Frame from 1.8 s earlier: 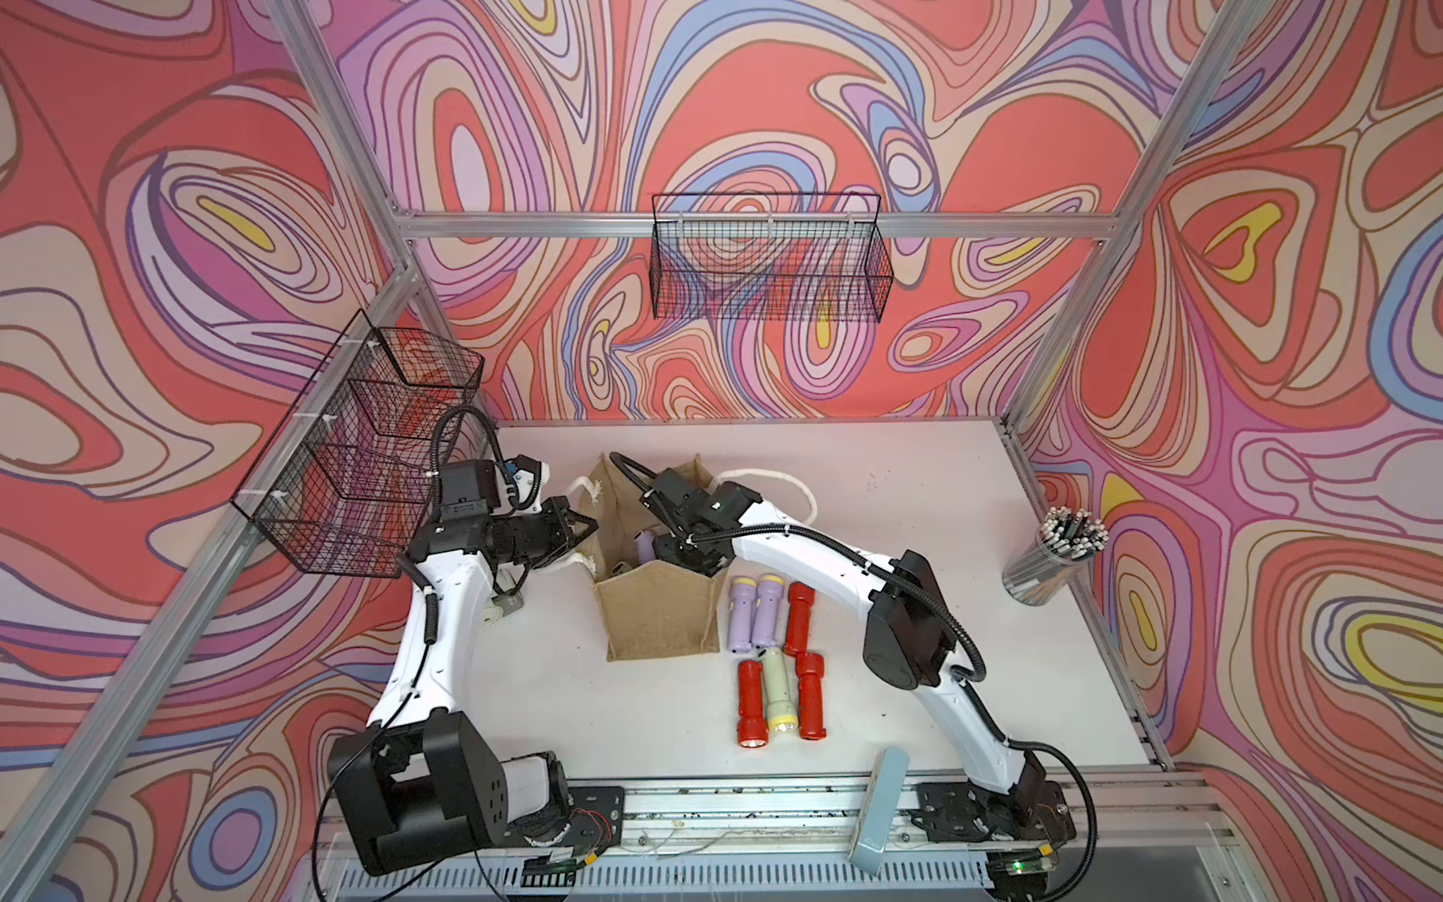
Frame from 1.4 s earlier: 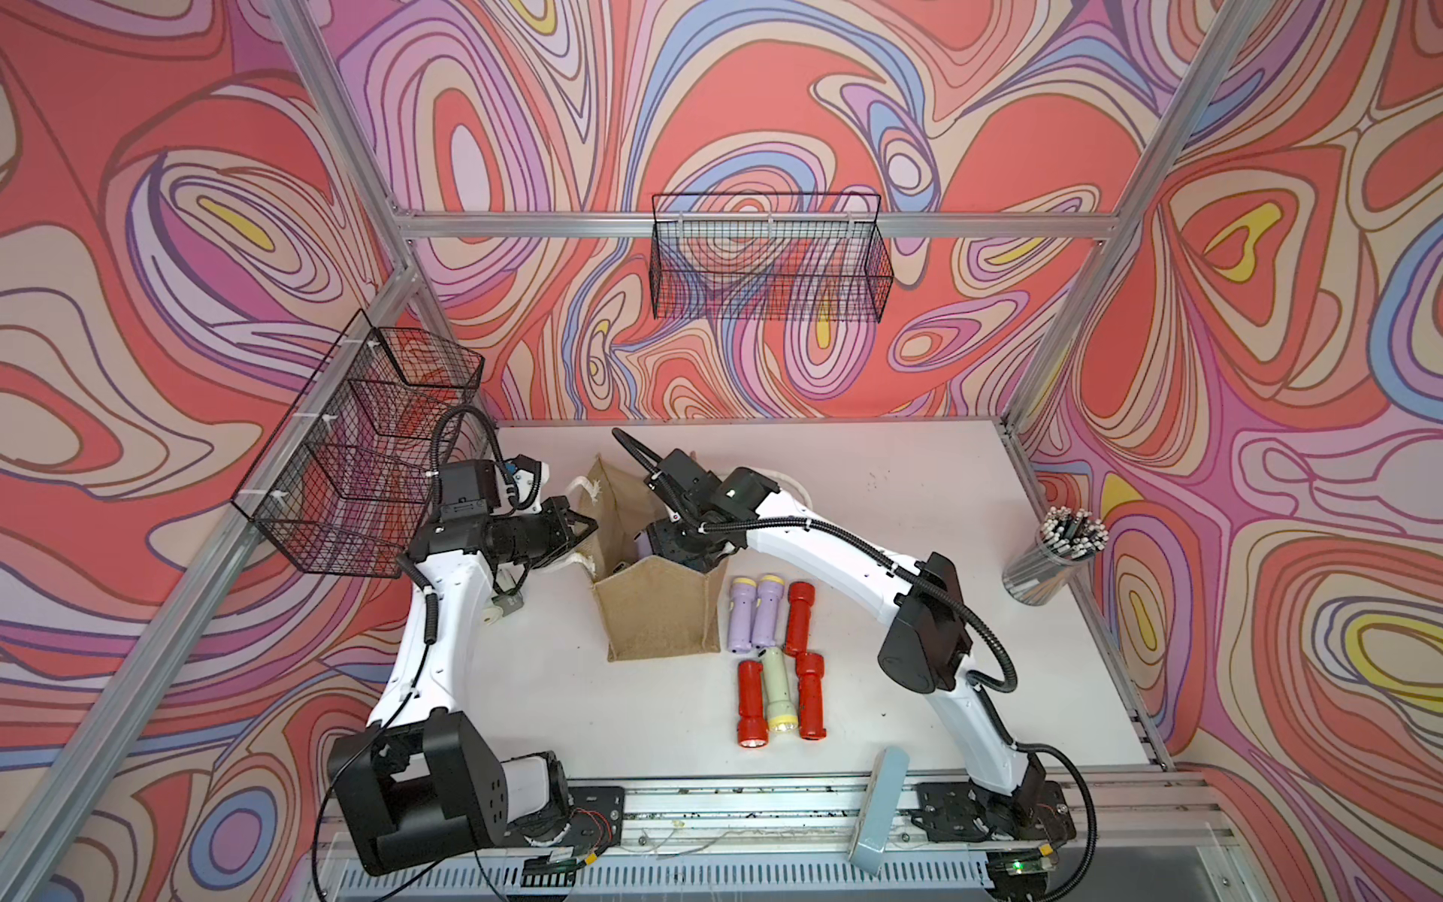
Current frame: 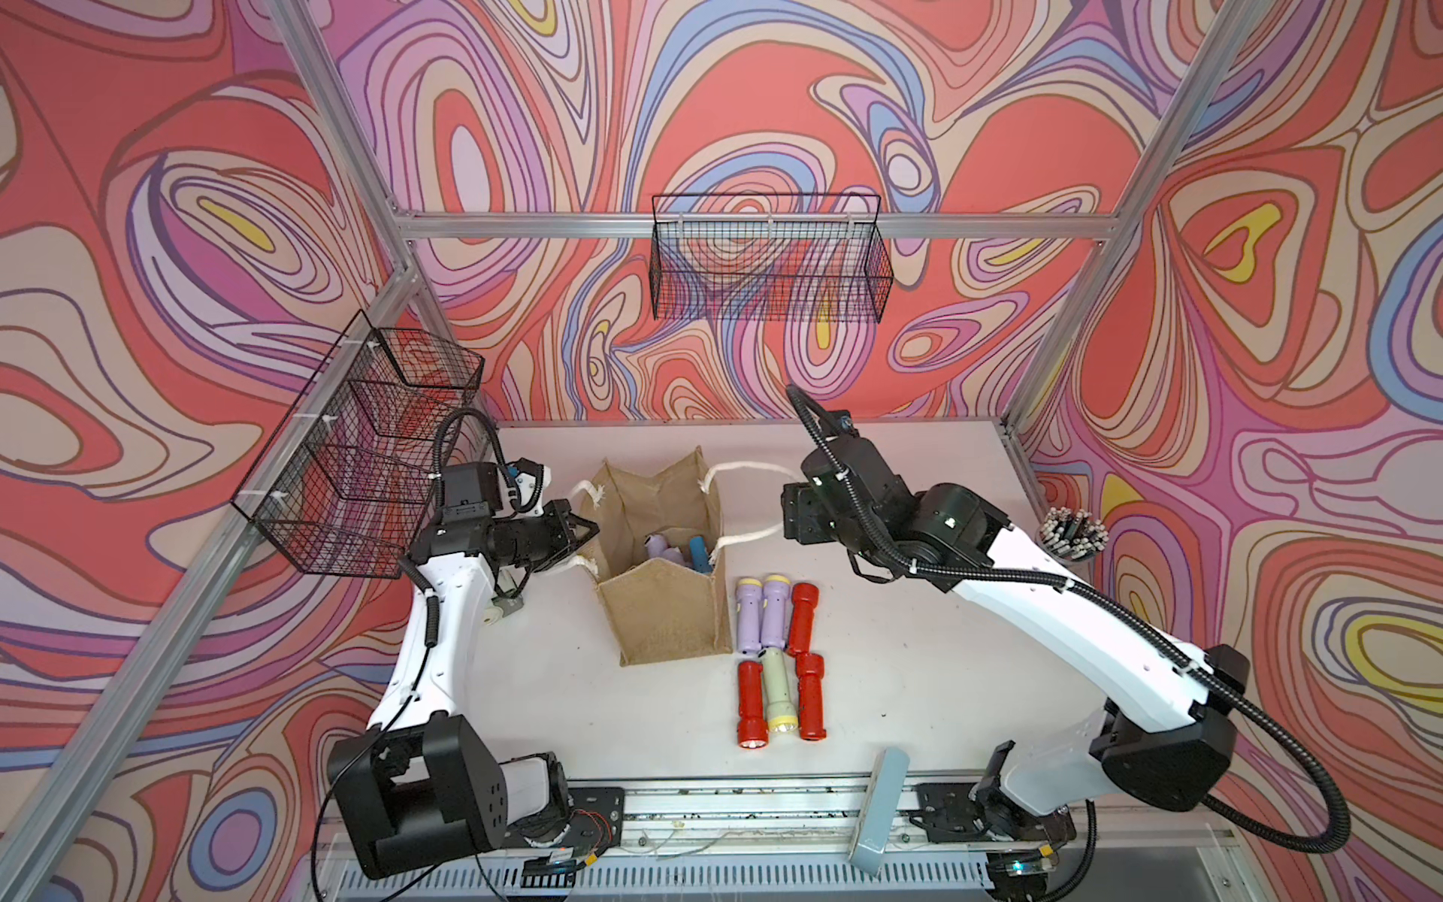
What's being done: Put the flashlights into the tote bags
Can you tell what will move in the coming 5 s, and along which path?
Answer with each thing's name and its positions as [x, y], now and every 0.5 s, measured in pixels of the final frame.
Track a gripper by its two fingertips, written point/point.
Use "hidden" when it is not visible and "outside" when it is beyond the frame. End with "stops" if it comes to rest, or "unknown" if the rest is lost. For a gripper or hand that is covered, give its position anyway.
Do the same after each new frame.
red flashlight: [798, 618] [798, 618] [798, 618] [799, 618] [800, 618] [809, 620] [820, 622] [861, 616] [903, 574] [882, 506] [762, 465]
right gripper: [787, 534]/[787, 494] [804, 575]/[811, 542] [811, 605]/[824, 580] [804, 618]/[820, 602] [797, 631]/[817, 625] [801, 632]/[822, 628] [807, 629]/[829, 627] [848, 626]/[870, 624] [890, 585]/[912, 583] [868, 520]/[890, 514] [749, 484]/[768, 474]

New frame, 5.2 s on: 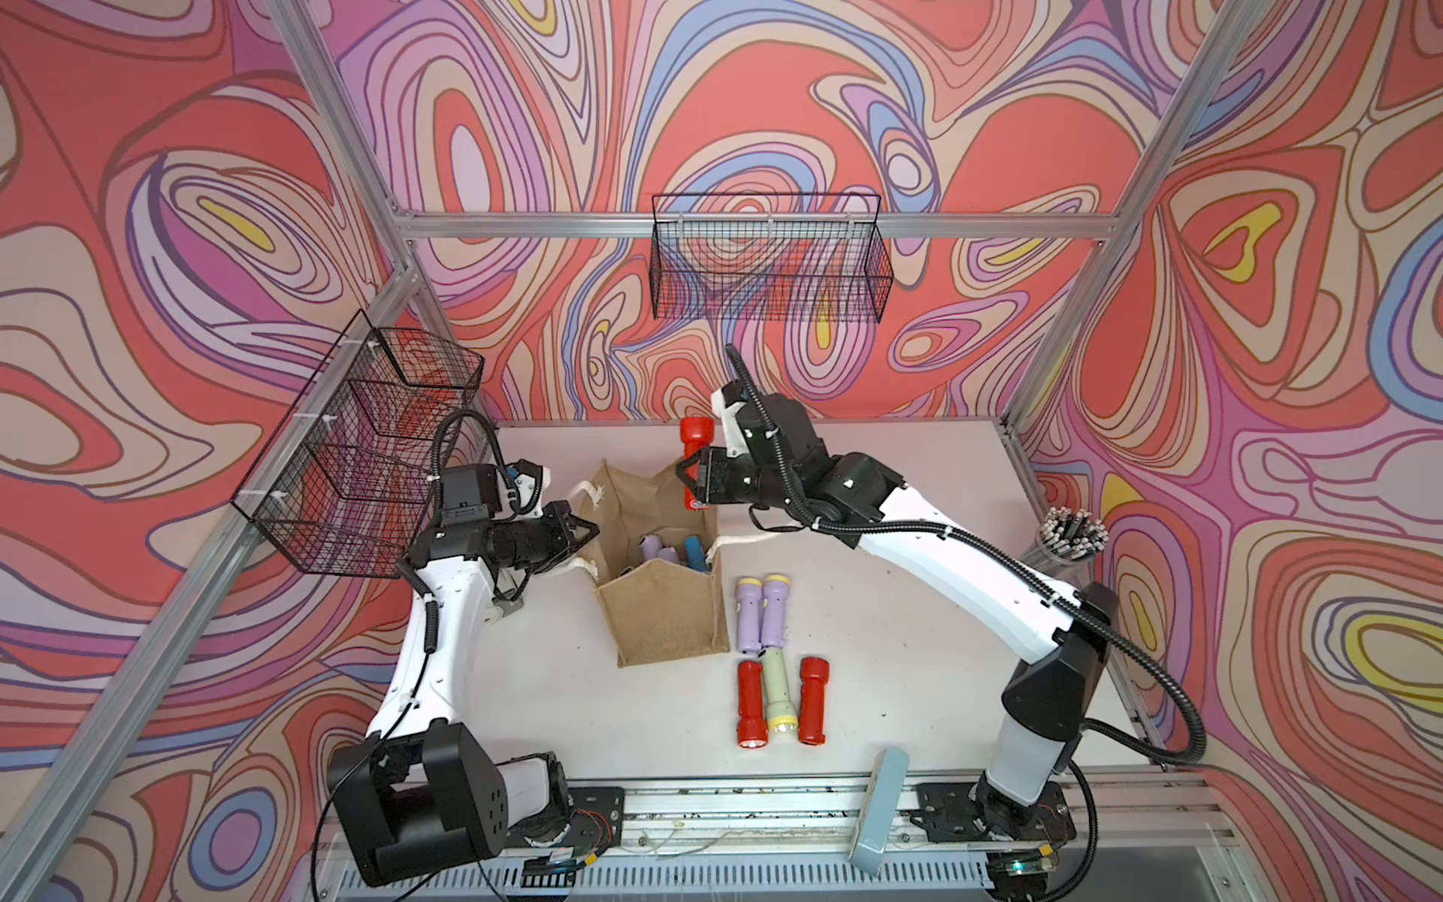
red flashlight: [697, 460] [663, 516] [677, 542] [683, 548] hidden hidden [695, 552] stops
right gripper: [685, 480]/[703, 469] [652, 532]/[672, 523] [668, 555]/[688, 546] [674, 559]/[695, 552] [672, 558]/[694, 552] [664, 543]/[682, 529] [682, 539]/[694, 512] [748, 578]/[761, 551] [814, 617]/[828, 590] [818, 654]/[837, 634] [807, 690]/[832, 680]

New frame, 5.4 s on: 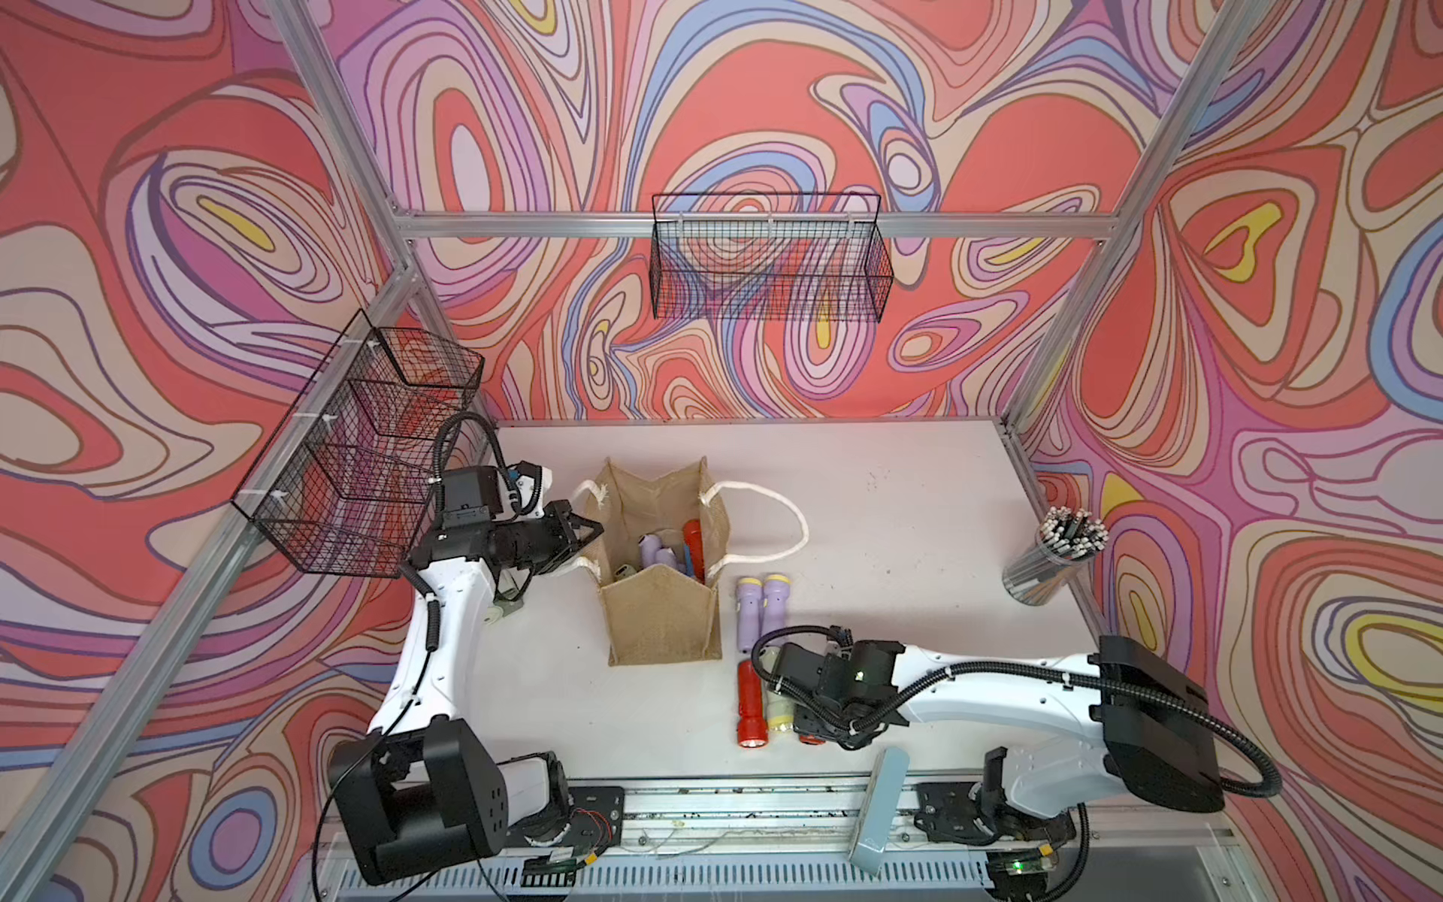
red flashlight: [812, 699] hidden hidden [918, 528] hidden [654, 494] [654, 516] [667, 543] [676, 561] stops
right gripper: [798, 719]/[827, 717] [800, 723]/[824, 722] [810, 704]/[832, 703] [868, 607]/[888, 600] [821, 526]/[838, 510] [697, 522]/[718, 509] [647, 548]/[670, 537] [665, 571]/[685, 561] [672, 582]/[692, 573] [668, 571]/[688, 559] [670, 561]/[687, 544]

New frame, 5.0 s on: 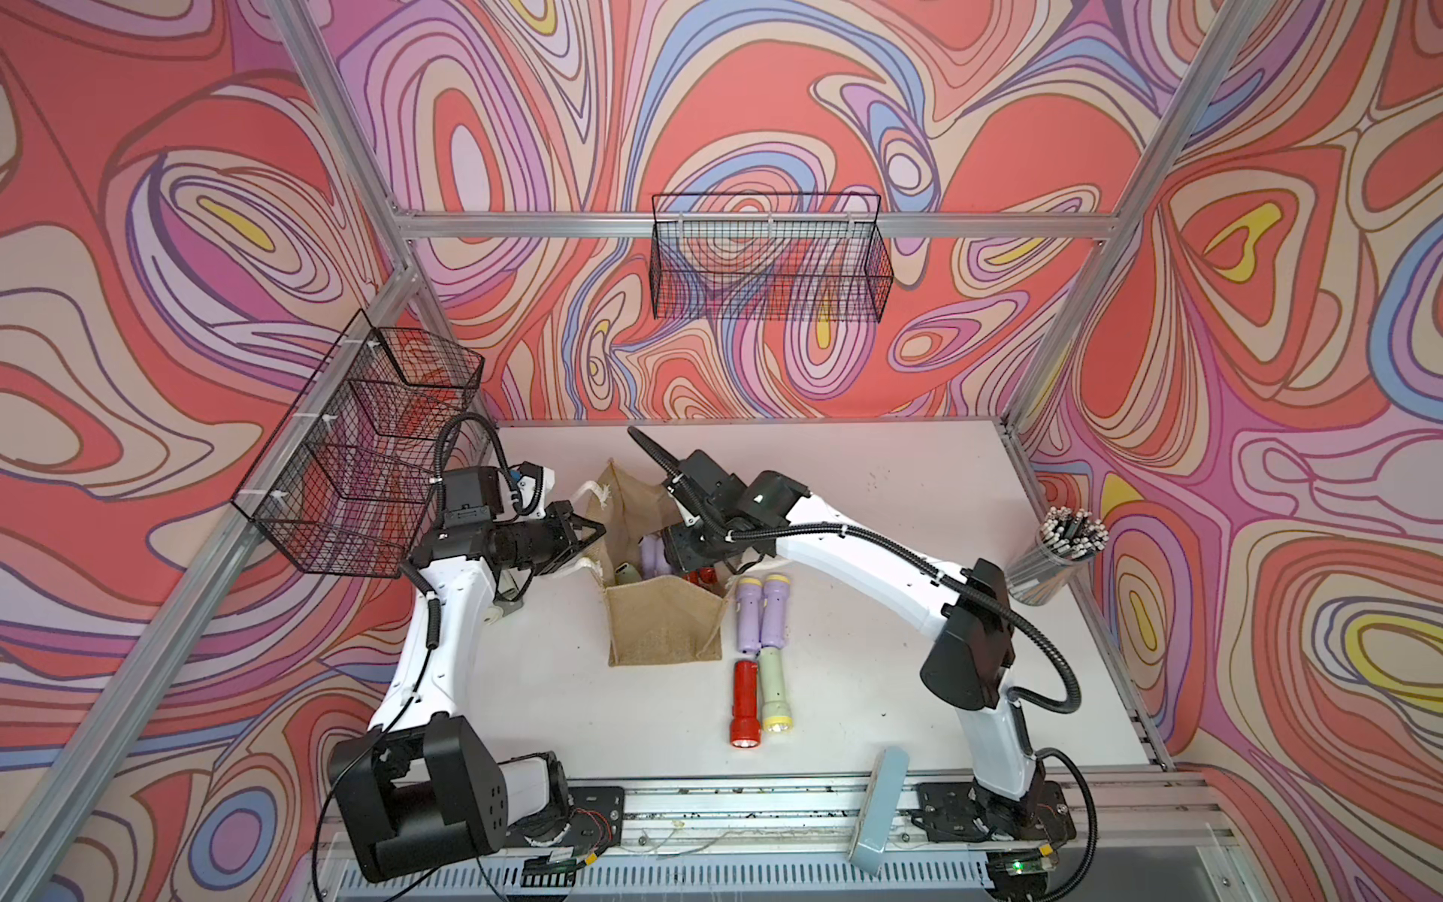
pale green flashlight: [773, 690] [773, 690] [773, 690] [774, 690] [776, 690] [788, 690] [818, 688] [862, 650] [856, 564] [766, 507] [680, 519]
right gripper: [665, 561]/[683, 546] [733, 556]/[736, 527] [780, 605]/[782, 572] [796, 662]/[804, 634] [777, 669]/[795, 657] [774, 674]/[799, 672] [803, 674]/[829, 672] [845, 638]/[872, 636] [839, 556]/[865, 551] [750, 503]/[775, 495] [667, 521]/[690, 511]

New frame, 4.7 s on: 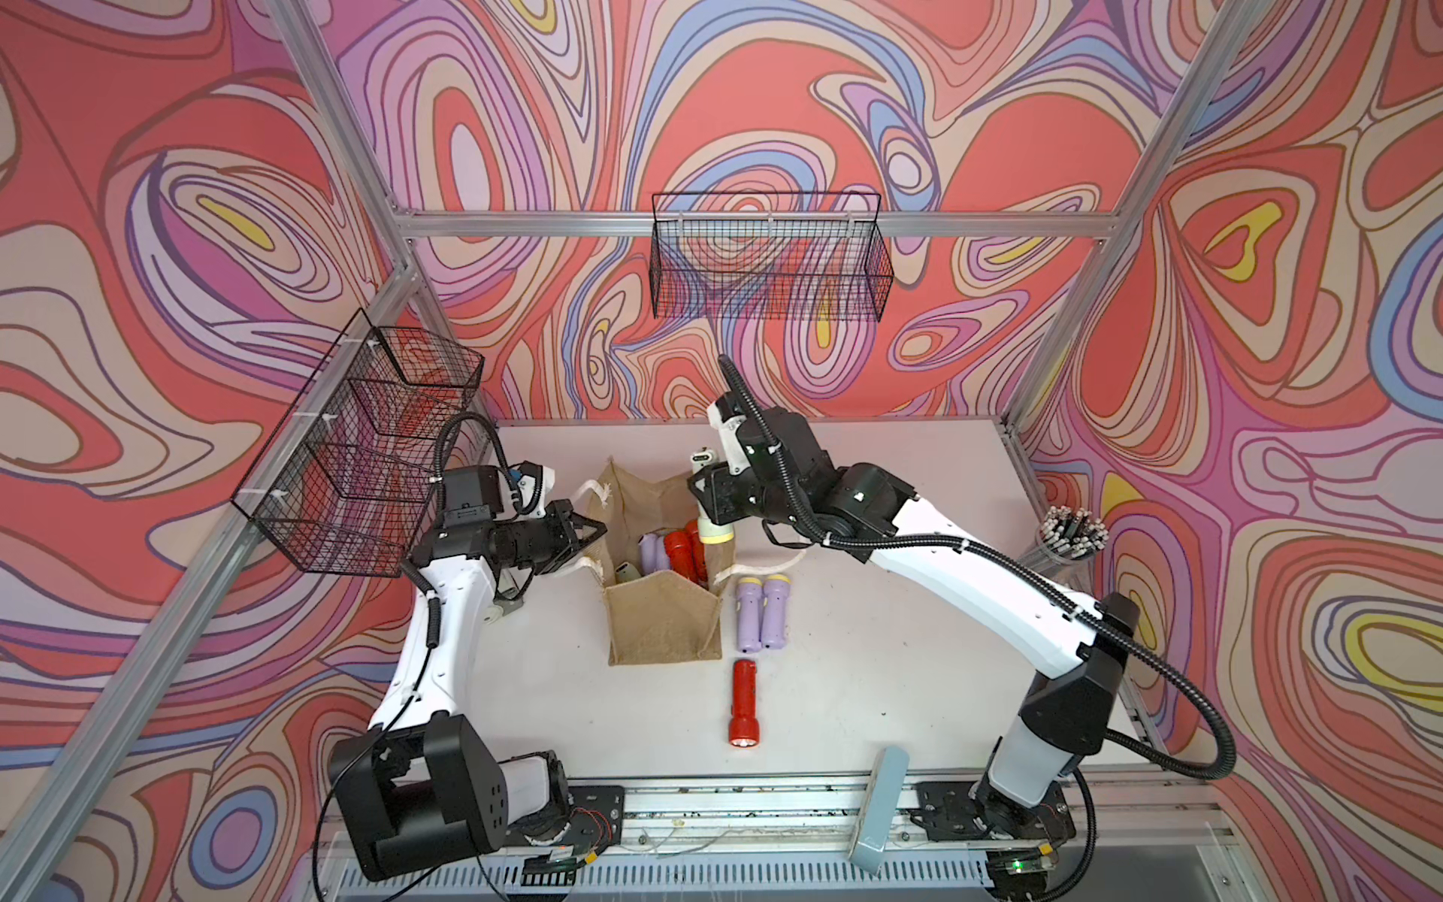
pale green flashlight: [713, 498] [652, 537] [652, 552] hidden hidden hidden hidden hidden hidden hidden hidden
right gripper: [697, 496]/[721, 487] [640, 543]/[663, 532] [645, 565]/[667, 554] [655, 580]/[676, 571] [655, 577]/[678, 567] [658, 556]/[674, 537] [703, 543]/[704, 516] [775, 590]/[774, 560] [775, 639]/[784, 620] [736, 674]/[758, 671] [728, 682]/[751, 682]

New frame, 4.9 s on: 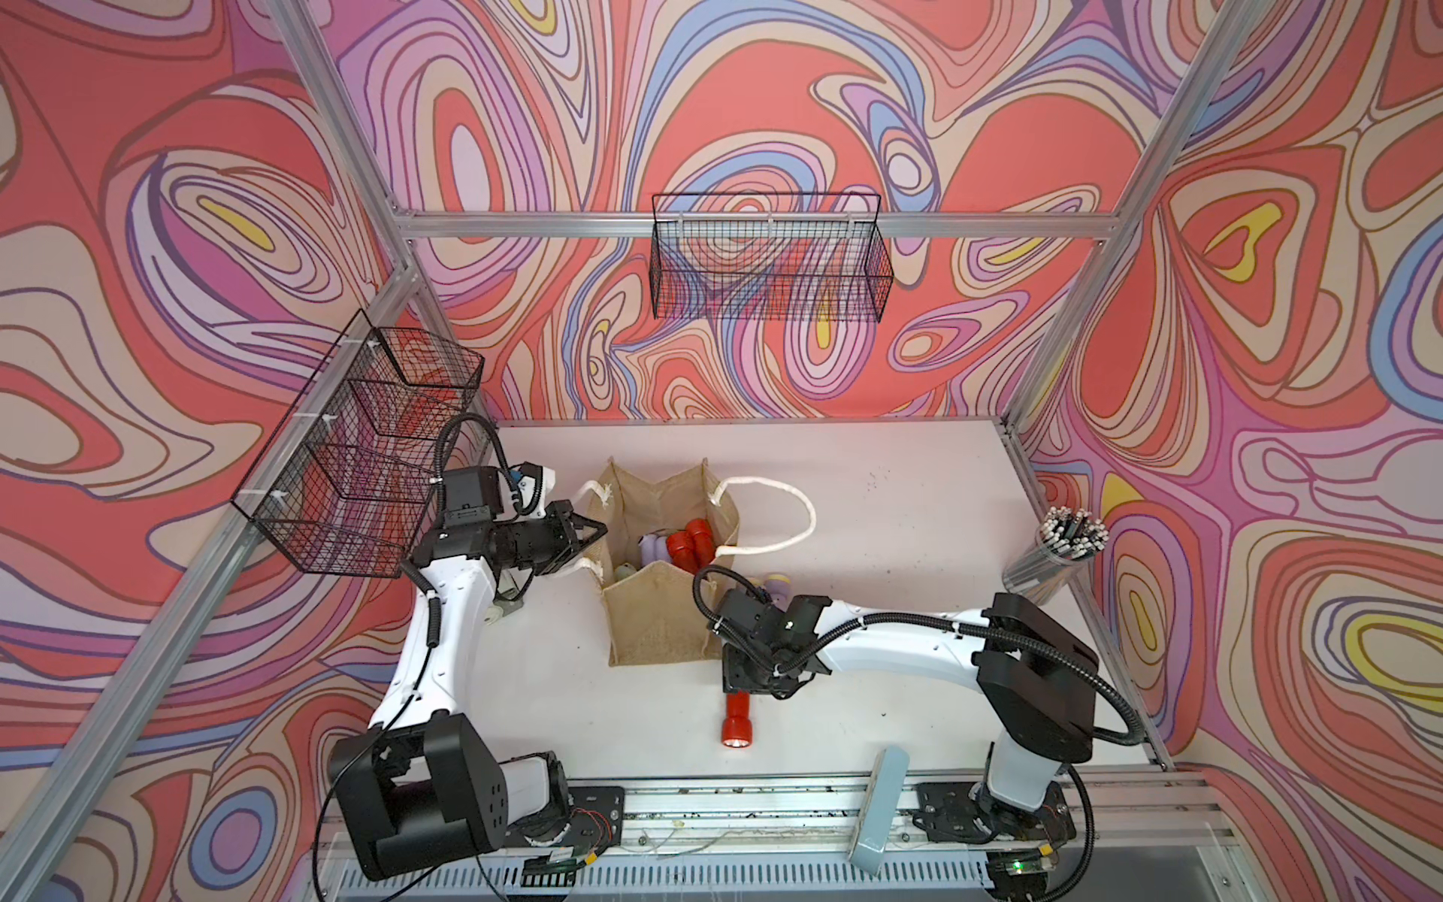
red flashlight: [737, 704] [749, 704] [769, 706] [839, 661] [878, 580] [758, 482] [660, 524] [657, 552] hidden hidden hidden
right gripper: [726, 681]/[749, 681] [735, 688]/[760, 688] [753, 690]/[778, 690] [823, 652]/[848, 651] [862, 576]/[887, 573] [744, 482]/[767, 475] [646, 522]/[669, 513] [643, 553]/[666, 544] [665, 562]/[685, 555] stops

